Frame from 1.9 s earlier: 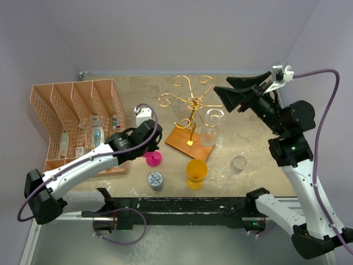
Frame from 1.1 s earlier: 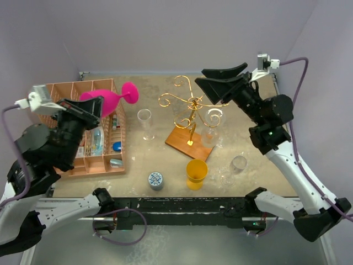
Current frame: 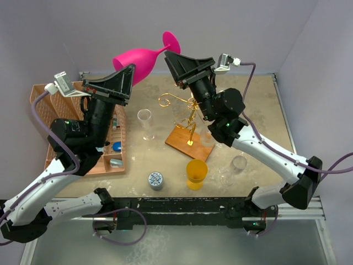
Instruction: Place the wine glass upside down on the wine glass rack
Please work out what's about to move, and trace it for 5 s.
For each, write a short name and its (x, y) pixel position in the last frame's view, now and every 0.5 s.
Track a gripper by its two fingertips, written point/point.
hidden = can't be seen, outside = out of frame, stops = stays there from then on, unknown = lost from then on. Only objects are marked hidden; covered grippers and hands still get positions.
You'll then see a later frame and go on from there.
pink wine glass: (143, 60) (150, 63) (148, 65) (148, 68) (146, 77) (143, 86) (137, 92) (135, 93) (135, 93) (133, 92) (127, 93)
robot's left gripper: (132, 64)/(132, 63) (141, 67)/(141, 67) (136, 71)/(137, 71) (132, 80)/(136, 81) (114, 88)/(120, 89) (121, 85)/(125, 84) (121, 80)/(122, 74) (127, 77)/(129, 74) (131, 76)/(131, 75) (130, 76)/(130, 76) (116, 77)/(116, 77)
robot's right gripper: (167, 52)/(167, 57) (163, 52)/(163, 56) (162, 51)/(162, 52) (164, 52)/(164, 52) (168, 57)/(169, 57) (149, 74)/(150, 72) (139, 83)/(140, 80) (137, 83)/(138, 81) (134, 88)/(135, 86) (136, 90)/(139, 82) (163, 98)/(172, 83)

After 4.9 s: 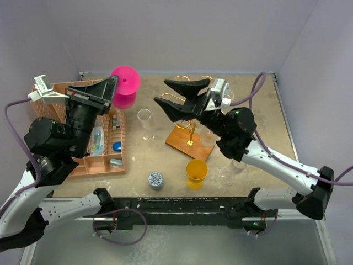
pink wine glass: (124, 89) (138, 106) (158, 115) (171, 112) (169, 106) (167, 104) (160, 107) (161, 111) (163, 115) stops
robot's left gripper: (118, 75)/(118, 75) (133, 95)/(133, 95) (162, 102)/(162, 102) (172, 98)/(172, 98) (169, 90)/(170, 90) (166, 89)/(166, 89) (157, 93)/(157, 93) (155, 97)/(156, 97) (154, 102)/(155, 101) (142, 109)/(150, 102) (147, 124)/(158, 127)
robot's right gripper: (156, 96)/(165, 80) (192, 96)/(204, 85) (213, 102)/(224, 98) (217, 110)/(228, 105) (219, 112)/(229, 107) (221, 112)/(230, 107) (217, 112)/(227, 107) (216, 112)/(225, 107) (219, 112)/(228, 109) (217, 113)/(227, 111) (220, 114)/(231, 108)

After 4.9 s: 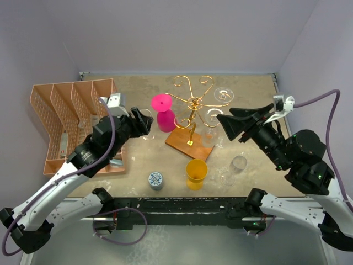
yellow wine glass: (196, 174) (196, 174) (196, 174) (196, 174) (196, 172) (194, 171) (199, 157) (196, 134) (193, 114) (202, 103) (200, 98)
robot's left gripper: (140, 119)/(152, 118) (177, 146)/(182, 156) (193, 168)/(196, 181) (198, 175)/(200, 183) (197, 178)/(197, 182) (194, 179)/(194, 180) (197, 169)/(197, 170) (188, 147)/(188, 148) (182, 127)/(183, 128) (197, 116)/(198, 116) (197, 112)/(197, 112)
robot's right gripper: (218, 113)/(230, 108) (218, 116)/(229, 113) (220, 115)/(231, 113) (225, 114)/(237, 113) (227, 115)/(238, 114) (233, 115)/(243, 114) (229, 113)/(240, 113) (233, 111)/(242, 110) (231, 112)/(239, 109) (231, 109)/(234, 103) (213, 98)/(214, 99)

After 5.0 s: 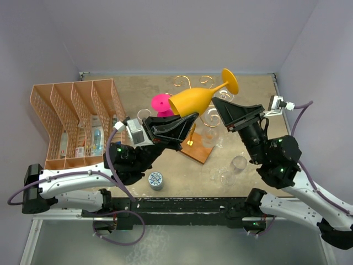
yellow wine glass: (200, 97) (200, 98) (203, 100) (204, 104) (206, 107) (204, 112) (205, 128) (198, 137) (191, 140) (187, 139) (179, 136)
robot's left gripper: (197, 112)/(197, 112) (198, 112)/(198, 113) (199, 114)/(200, 114) (203, 120)/(205, 124) (192, 120)/(200, 129) (172, 134)/(178, 143) (175, 138)/(180, 146) (177, 122)/(178, 123) (170, 117)/(171, 116) (175, 122)/(176, 120) (177, 123)/(177, 123)
robot's right gripper: (213, 97)/(214, 98) (214, 91)/(213, 92) (215, 88)/(214, 89) (218, 84)/(218, 85) (221, 87)/(221, 87) (212, 92)/(212, 92) (206, 114)/(206, 113) (193, 128)/(193, 127) (185, 132)/(186, 131) (181, 132)/(182, 131) (174, 130)/(175, 129)

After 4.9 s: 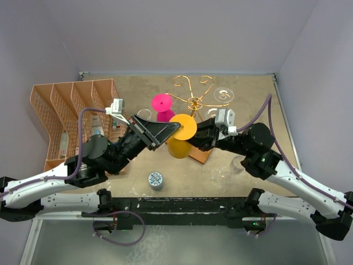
yellow wine glass: (181, 137) (168, 129) (164, 132) (173, 134) (186, 131) (184, 127) (180, 123) (176, 125) (177, 129) (179, 133) (179, 136)
robot's left gripper: (178, 124)/(179, 123) (165, 119)/(165, 119) (156, 122)/(156, 122) (177, 127)/(177, 127) (185, 118)/(185, 118) (187, 112)/(187, 112) (176, 110)/(176, 110) (172, 112)/(172, 112) (174, 116)/(174, 116) (175, 119)/(175, 119) (181, 123)/(181, 122)
robot's right gripper: (175, 130)/(175, 129) (176, 140)/(180, 122) (193, 147)/(198, 125) (200, 148)/(206, 126) (206, 147)/(212, 125) (211, 145)/(218, 122) (207, 141)/(214, 120) (206, 138)/(214, 118) (206, 136)/(214, 116) stops

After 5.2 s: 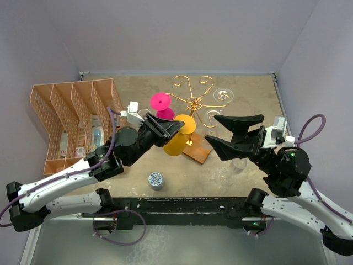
clear champagne flute: (234, 169) (234, 169) (234, 169) (234, 169) (234, 169) (234, 169) (233, 171) (235, 162) (241, 146) (246, 129) (233, 118)
robot's left gripper: (181, 125)/(183, 123) (182, 134)/(186, 129) (190, 135)/(194, 137) (225, 150)/(228, 159) (241, 159)/(244, 169) (239, 160)/(244, 168) (241, 164)/(243, 168) (241, 168)/(241, 169) (239, 154)/(240, 155) (236, 131)/(236, 132) (213, 122)/(214, 123)
robot's right gripper: (206, 134)/(214, 115) (204, 132)/(212, 116) (207, 120)/(218, 110) (229, 105)/(241, 105) (266, 110)/(274, 115) (272, 115)/(278, 121) (271, 116)/(277, 122) (271, 116)/(276, 122) (278, 116)/(282, 121) (287, 119)/(288, 114) (263, 121)/(265, 115)

